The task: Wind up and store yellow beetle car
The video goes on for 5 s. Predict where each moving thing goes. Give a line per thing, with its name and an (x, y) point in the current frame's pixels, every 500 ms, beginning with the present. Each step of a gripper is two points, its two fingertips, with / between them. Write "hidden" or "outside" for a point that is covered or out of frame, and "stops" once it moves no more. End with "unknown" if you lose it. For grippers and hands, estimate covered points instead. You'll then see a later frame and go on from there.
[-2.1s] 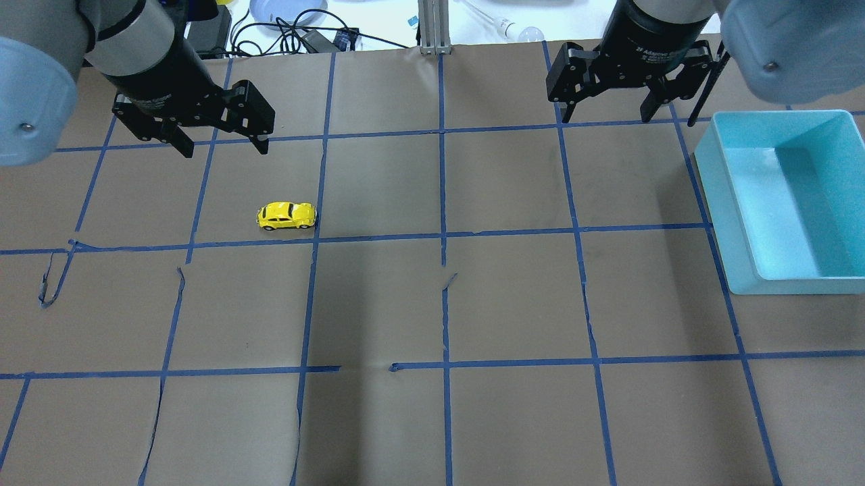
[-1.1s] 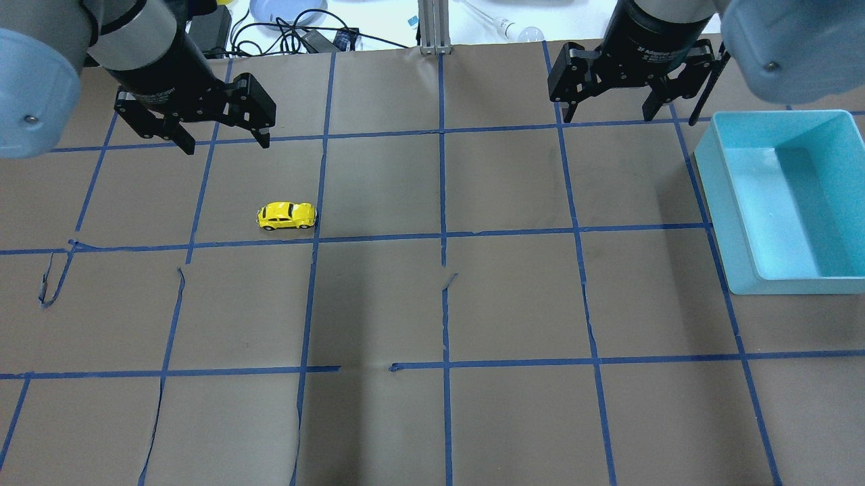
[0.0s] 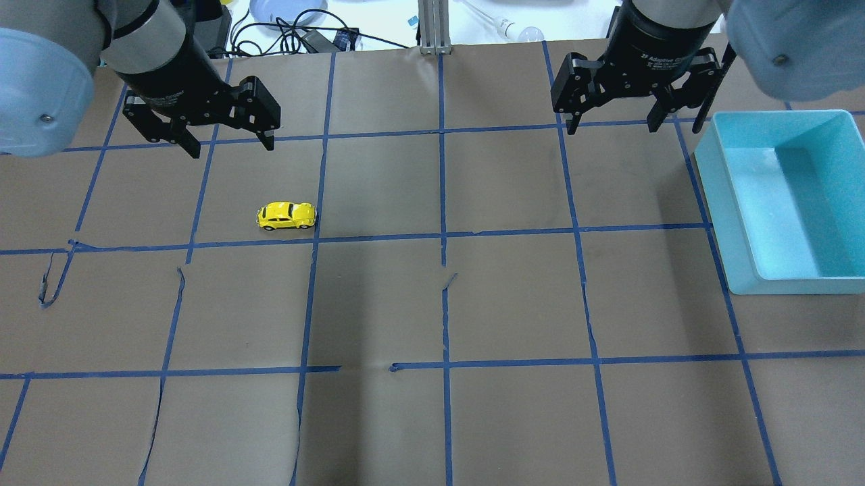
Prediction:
robot's left gripper: (201, 153)/(269, 144) (200, 151)/(268, 143) (212, 154)/(275, 150) (233, 140)/(286, 154) (263, 149)/(297, 177) (279, 174)/(288, 211) (286, 179)/(283, 218) (289, 184)/(284, 223) (289, 189)/(285, 227) (290, 195)/(286, 228) (290, 202)/(287, 223)

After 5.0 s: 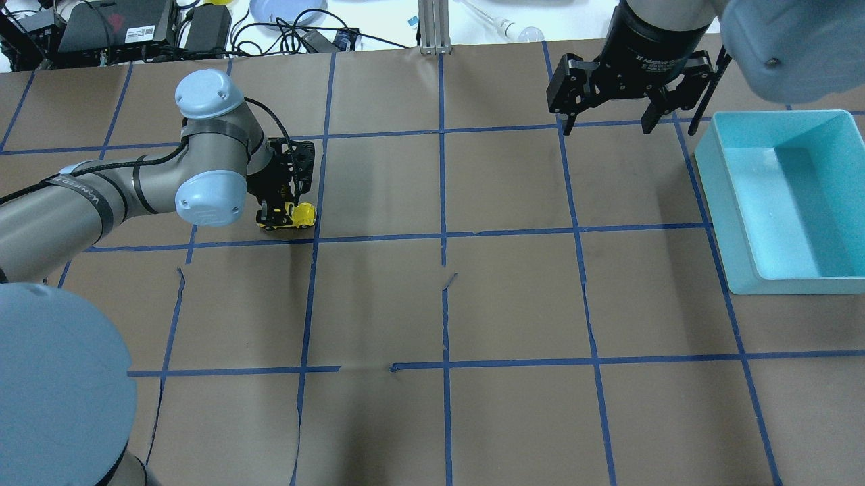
yellow beetle toy car: (286, 216) (273, 215) (253, 216) (232, 221) (216, 224) (232, 224) (337, 222) (524, 213) (588, 209) (630, 206) (668, 204)
robot's left gripper: (290, 201)/(287, 224) (276, 204)/(273, 222) (256, 204)/(252, 221) (235, 211)/(232, 229) (217, 214)/(212, 231) (210, 209)/(204, 235) (210, 203)/(202, 236) (209, 202)/(201, 235) (210, 200)/(202, 233) (217, 189)/(212, 223) (239, 159)/(243, 195)
robot's right gripper: (567, 128)/(641, 127) (567, 129)/(641, 128) (567, 129)/(641, 128) (567, 128)/(641, 127) (567, 128)/(641, 127) (567, 128)/(641, 127) (567, 128)/(641, 127) (567, 128)/(640, 127) (566, 128)/(640, 127) (568, 128)/(641, 126) (574, 150)/(631, 122)

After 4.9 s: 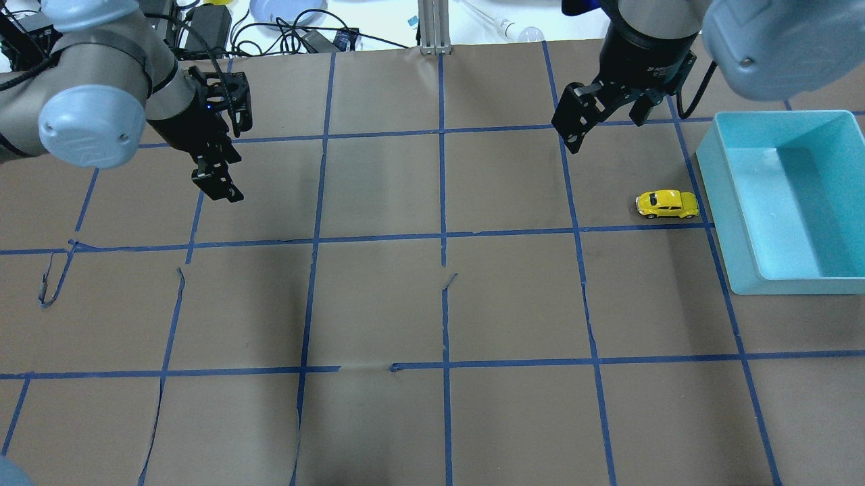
yellow beetle toy car: (668, 204) (668, 204) (668, 204) (668, 204) (668, 204) (668, 204) (668, 204) (669, 206) (666, 197) (672, 169) (726, 144)
robot's left gripper: (236, 162)/(239, 198) (265, 138)/(287, 177) (256, 142)/(300, 171) (246, 152)/(307, 163) (225, 159)/(291, 159) (201, 160)/(271, 157) (197, 157)/(269, 153) (207, 160)/(277, 152) stops
robot's right gripper: (572, 147)/(632, 122) (600, 167)/(628, 127) (641, 183)/(650, 143) (675, 193)/(677, 154) (683, 200)/(680, 159) (677, 214)/(669, 172) (672, 221)/(664, 179) (670, 218)/(664, 189) (667, 210)/(663, 190) (671, 179)/(666, 157) (733, 151)/(727, 129)

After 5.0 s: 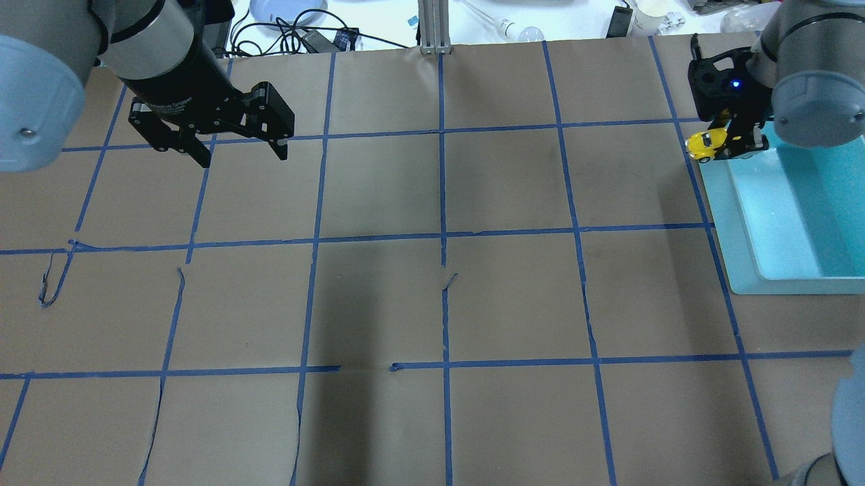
yellow beetle toy car: (719, 143) (785, 157) (791, 194) (787, 218) (784, 223) stops
robot's right gripper: (724, 152)/(718, 129) (797, 163)/(787, 140) (806, 209)/(797, 187) (793, 227)/(784, 206) (794, 227)/(783, 198) (836, 205)/(819, 157) outside outside (824, 170)/(841, 126) (723, 153)/(770, 120) (645, 132)/(712, 115)

